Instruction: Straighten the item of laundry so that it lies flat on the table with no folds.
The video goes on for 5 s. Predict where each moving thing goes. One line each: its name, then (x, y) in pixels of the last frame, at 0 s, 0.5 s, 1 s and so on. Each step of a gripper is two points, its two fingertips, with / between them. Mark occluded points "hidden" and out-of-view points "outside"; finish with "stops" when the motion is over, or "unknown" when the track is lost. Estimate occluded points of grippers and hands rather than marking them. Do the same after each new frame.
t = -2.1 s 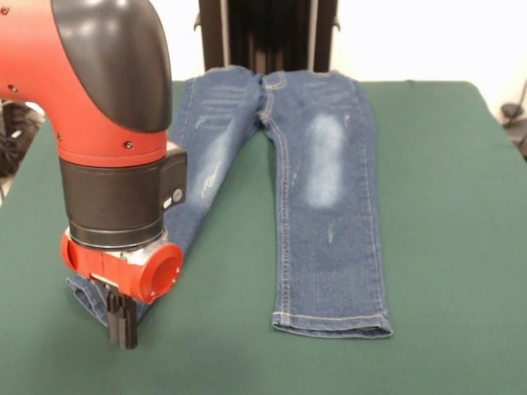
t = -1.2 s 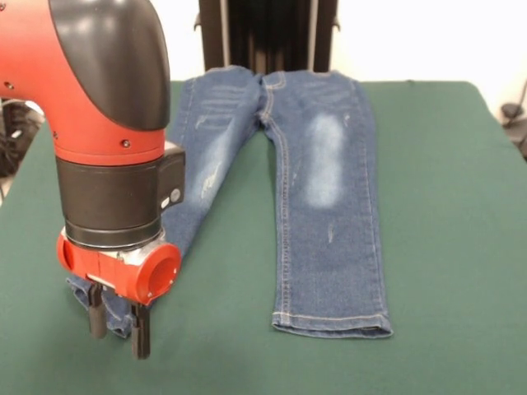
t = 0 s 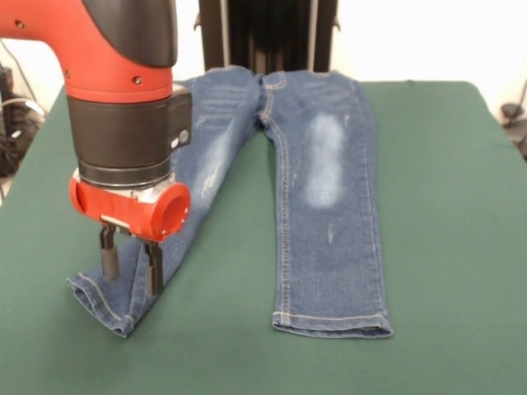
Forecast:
blue jeans: (260, 193) (260, 193) (260, 193) (260, 193) (260, 193) (261, 193) (261, 193) (261, 191) (261, 185) (259, 179) (257, 181)
gripper: (157, 293)/(125, 279) (137, 295)/(107, 281) (140, 305)/(110, 292) (151, 312)/(122, 299) (164, 315)/(134, 303) (156, 311)/(145, 307) (150, 309)/(150, 309) (150, 308)/(150, 308) (140, 275)/(140, 275) (126, 219)/(126, 219) (85, 179)/(81, 178)

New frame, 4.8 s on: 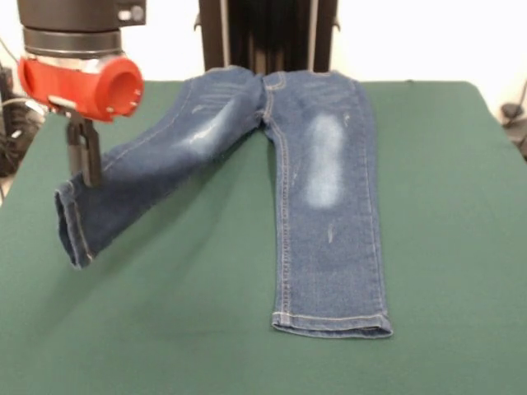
blue jeans: (255, 175) (262, 193) stops
gripper: (85, 179)/(82, 178) (58, 178)/(33, 167) (62, 179)/(36, 169) (94, 184)/(65, 174) (134, 190)/(101, 181) (128, 189)/(128, 189) (126, 192)/(126, 192) (102, 208)/(102, 208) (122, 244)/(113, 241) (156, 258)/(128, 249) (168, 264)/(140, 256)

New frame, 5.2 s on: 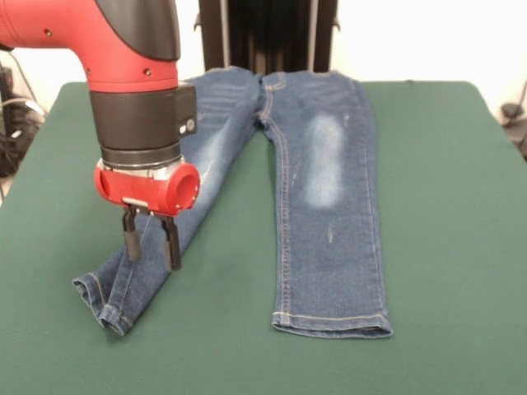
gripper: (170, 266)/(143, 257) (172, 280)/(145, 271) (166, 296)/(140, 287) (160, 301)/(134, 291) (146, 307)/(121, 297) (139, 307)/(114, 297) (129, 306)/(105, 295) (121, 315)/(98, 304) (101, 317)/(101, 317) (101, 316)/(101, 316) (112, 293)/(112, 293)

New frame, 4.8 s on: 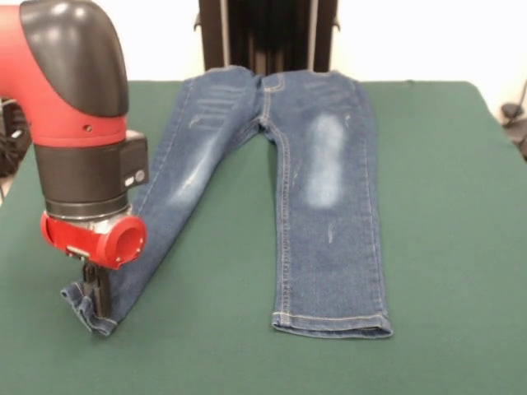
blue jeans: (258, 193) (263, 188) (266, 182) (264, 180) (264, 179) (269, 180) (274, 182) (278, 186) (279, 189) (275, 192) (259, 190)
gripper: (104, 307)/(104, 307) (137, 259)/(137, 259) (148, 226)/(148, 226) (135, 220)/(135, 220) (139, 219)/(139, 219) (159, 221)/(159, 221) (192, 226)/(192, 226) (214, 248)/(214, 248) (224, 270)/(224, 270) (198, 282)/(198, 282) (67, 267)/(67, 267)

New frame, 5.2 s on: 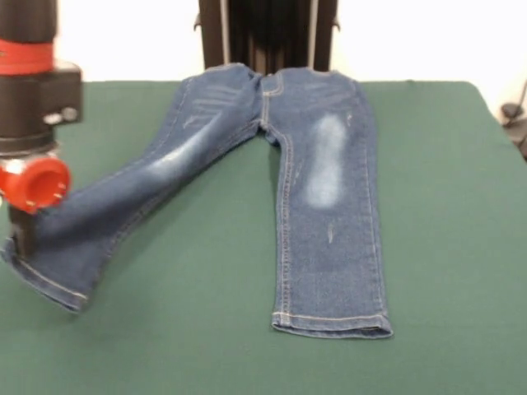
gripper: (28, 253)/(28, 253) (3, 254)/outside outside outside (41, 248)/(11, 235) (77, 267)/(46, 254) (106, 310)/(77, 296) (138, 334)/(111, 321) (123, 307)/(96, 294) (26, 240)/(6, 231) (18, 225)/(18, 225)

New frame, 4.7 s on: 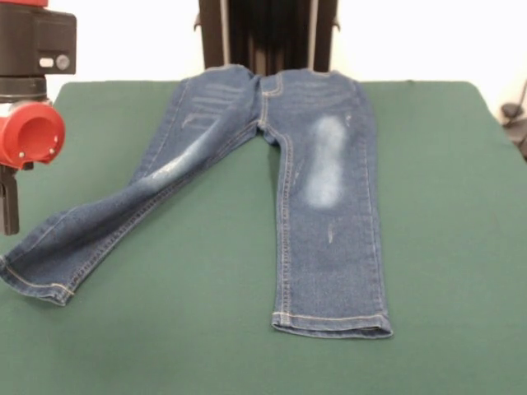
gripper: (9, 228)/(8, 228) (28, 225)/(28, 225) (43, 225)/(43, 225) (47, 230)/(47, 230) (53, 243)/(53, 243) (71, 251)/(71, 251) (85, 245)/(85, 245) (65, 235)/(65, 235) (43, 232)/(24, 223) (46, 234)/(26, 225) (61, 236)/(37, 227)

